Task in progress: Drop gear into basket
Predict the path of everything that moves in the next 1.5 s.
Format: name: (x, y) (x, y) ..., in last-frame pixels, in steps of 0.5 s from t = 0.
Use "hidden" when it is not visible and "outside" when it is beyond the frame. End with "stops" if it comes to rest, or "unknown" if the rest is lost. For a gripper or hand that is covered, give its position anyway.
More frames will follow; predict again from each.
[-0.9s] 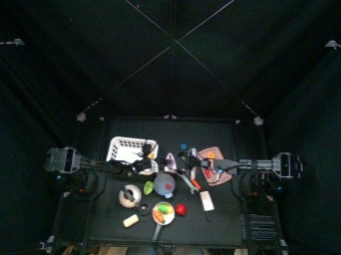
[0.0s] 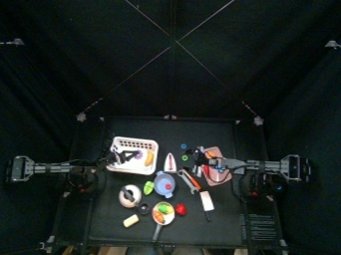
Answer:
purple gear: (138, 155) (133, 156) (132, 156) (137, 164)

